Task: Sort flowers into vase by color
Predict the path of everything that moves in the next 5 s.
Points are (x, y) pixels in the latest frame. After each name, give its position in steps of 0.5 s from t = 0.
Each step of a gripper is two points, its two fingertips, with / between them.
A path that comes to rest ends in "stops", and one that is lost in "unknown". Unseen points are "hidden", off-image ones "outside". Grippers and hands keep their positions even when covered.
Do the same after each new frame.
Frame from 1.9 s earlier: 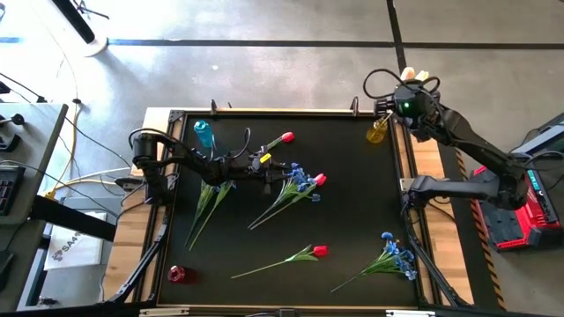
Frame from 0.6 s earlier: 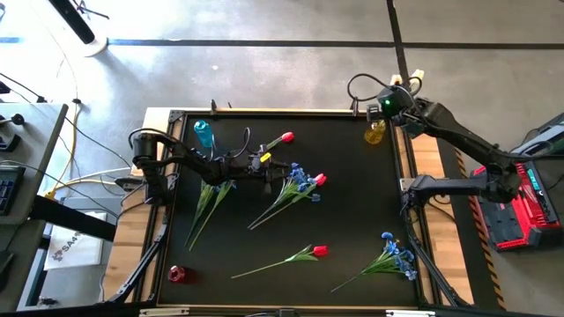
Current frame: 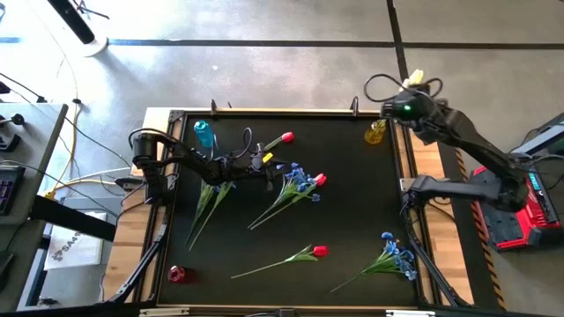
cream tulip: (217, 203) (217, 203) (217, 203) (217, 203) (217, 203) (217, 203) (220, 203) (231, 203) (274, 197) (288, 192) (293, 188)
left gripper: (290, 163)/(284, 180) (284, 158)/(279, 180) (278, 150)/(273, 171) (273, 174)/(261, 194) (245, 203)/(227, 207) (232, 212)/(213, 205) (224, 209)/(215, 205) (228, 208)/(224, 206) (273, 198)/(270, 200) (287, 192)/(284, 196) (290, 188)/(288, 192)
right gripper: (389, 100)/(398, 112) (389, 110)/(399, 124) (355, 145)/(361, 165) (345, 167)/(340, 179) (339, 175)/(332, 185) (337, 175)/(330, 185) (337, 175)/(330, 185) (337, 175)/(330, 185) (327, 185)/(323, 197) (315, 185)/(313, 196) (304, 183)/(302, 191)

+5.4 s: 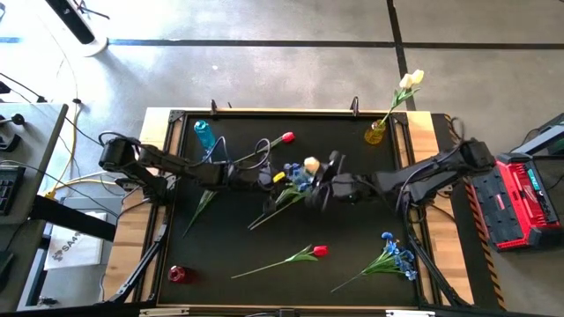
cream tulip: (296, 185) (338, 139) (382, 104) (391, 96) (386, 98) (383, 100) (376, 104) stops
left gripper: (293, 184)/(292, 188) (290, 175)/(282, 195) (292, 179)/(284, 198) (293, 176)/(285, 195) (293, 176)/(285, 195) (293, 175)/(285, 195) (293, 175)/(285, 195) (280, 178)/(268, 196) (260, 184)/(244, 198) (232, 196)/(214, 199) (224, 197)/(206, 191)
right gripper: (295, 180)/(294, 188) (335, 144)/(335, 148) (378, 112)/(380, 115) (386, 105)/(388, 108) (383, 105)/(384, 108) (379, 104)/(383, 109) (370, 105)/(381, 116) (354, 123)/(356, 134) (338, 144)/(331, 154) (331, 160)/(325, 169) (329, 168)/(324, 178)

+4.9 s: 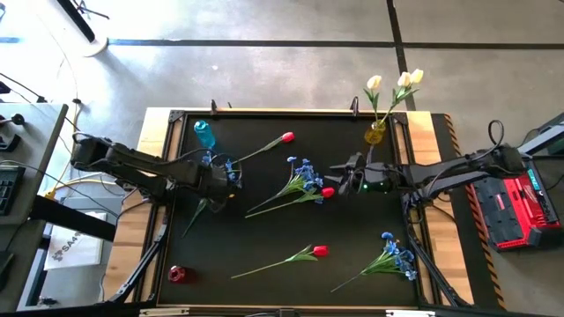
blue flower bunch: (212, 182) (220, 180) (227, 178) (237, 166) (233, 127) (204, 88) (186, 85) (186, 92) (189, 98) (196, 100) (201, 100)
left gripper: (224, 197)/(204, 192) (225, 194)/(211, 190) (225, 190)/(218, 187) (230, 180)/(226, 177) (228, 147)/(225, 146) (208, 113)/(205, 112) (196, 107)/(192, 107) (196, 112)/(192, 111) (200, 117)/(197, 116) (203, 120)/(199, 118) (203, 121)/(203, 126)

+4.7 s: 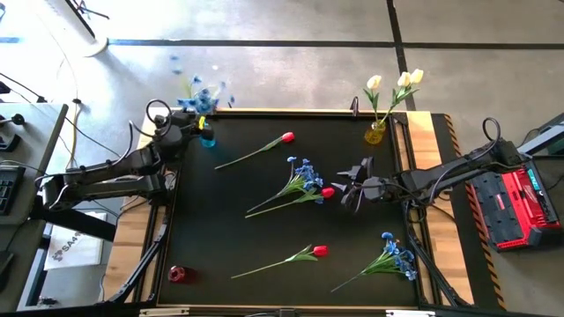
blue flower bunch: (295, 182) (295, 182) (295, 182) (295, 182) (295, 182) (295, 182) (295, 182) (296, 186) (296, 182) (289, 166) (276, 151)
left gripper: (204, 120)/(199, 118) (203, 122)/(206, 131) (205, 129)/(215, 144) (235, 162)/(233, 180) (250, 171)/(249, 187) (265, 180)/(266, 195) (280, 188)/(282, 203) (281, 191)/(282, 199) (282, 186)/(282, 190) (275, 171)/(276, 175) (264, 160)/(264, 163)
right gripper: (337, 173)/(330, 184) (337, 173)/(330, 184) (337, 173)/(330, 184) (337, 172)/(330, 181) (337, 172)/(330, 181) (337, 172)/(330, 181) (337, 172)/(330, 181) (338, 171)/(331, 180) (337, 172)/(330, 181) (327, 171)/(321, 181) (306, 166)/(302, 177)

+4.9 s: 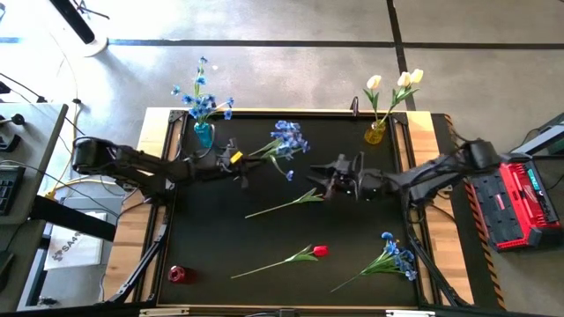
blue flower bunch: (276, 150) (279, 154) (278, 153) (276, 153) (272, 145) (268, 139) (267, 135) (271, 127) (273, 125) stops
left gripper: (264, 158)/(264, 162) (264, 164)/(264, 167) (264, 163)/(264, 167) (264, 159)/(265, 166) (258, 152)/(259, 167) (246, 150)/(248, 170) (229, 154)/(231, 173) (214, 151)/(219, 173) (210, 150)/(217, 171) (206, 148)/(217, 167) (198, 144)/(218, 158)
right gripper: (310, 166)/(306, 177) (287, 162)/(285, 178) (277, 156)/(276, 167) (272, 156)/(272, 161) (268, 150)/(269, 154) (266, 144)/(266, 149) (265, 141)/(266, 145) (269, 134)/(270, 139) (271, 132)/(272, 136) stops

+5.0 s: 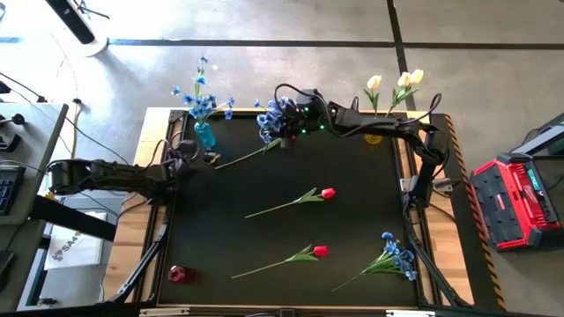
blue flower bunch: (202, 101) (202, 101) (203, 102) (206, 103) (209, 104) (212, 105) (215, 105) (218, 106) (221, 107) stops
blue flower bunch: (272, 122) (272, 122) (272, 122) (260, 114) (245, 106) (238, 104) (236, 106) (234, 108) (229, 113) (222, 120) (217, 124)
blue glass vase: (204, 135) (204, 135) (205, 134) (208, 135) (212, 135) (214, 136) (217, 138) stops
left gripper: (197, 144)/(219, 158) (194, 134)/(217, 148) (197, 133)/(215, 142) (202, 134)/(218, 142) (206, 135)/(221, 143) (209, 136)/(223, 144) stops
right gripper: (271, 129)/(272, 133) (271, 129)/(272, 133) (271, 129)/(272, 133) (258, 121)/(259, 126) (242, 113)/(243, 117) (235, 111)/(236, 115) (233, 113)/(234, 117) (232, 115)/(233, 119) (229, 118)/(230, 124) (227, 118)/(227, 130) (225, 118)/(226, 133)

